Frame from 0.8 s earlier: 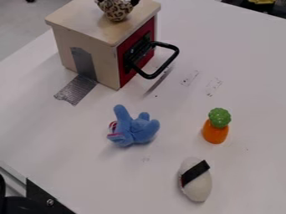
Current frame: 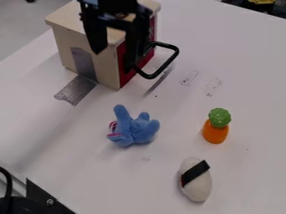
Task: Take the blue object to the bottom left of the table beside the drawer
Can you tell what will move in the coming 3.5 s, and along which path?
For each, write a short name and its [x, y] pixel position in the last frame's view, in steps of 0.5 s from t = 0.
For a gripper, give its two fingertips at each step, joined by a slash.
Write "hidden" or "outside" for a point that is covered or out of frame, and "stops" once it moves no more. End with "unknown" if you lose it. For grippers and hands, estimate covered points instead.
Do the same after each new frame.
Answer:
blue plush toy: [133, 128] [133, 128] [133, 127] [129, 126] [118, 114] [97, 91] [71, 97] [44, 103]
black robot gripper: [97, 54]/[127, 72] [98, 96]/[128, 113] [101, 112]/[130, 127] [110, 117]/[125, 126] [107, 108]/[114, 112] [84, 83]/[93, 86] [54, 87]/[67, 90] [24, 91]/[40, 94]

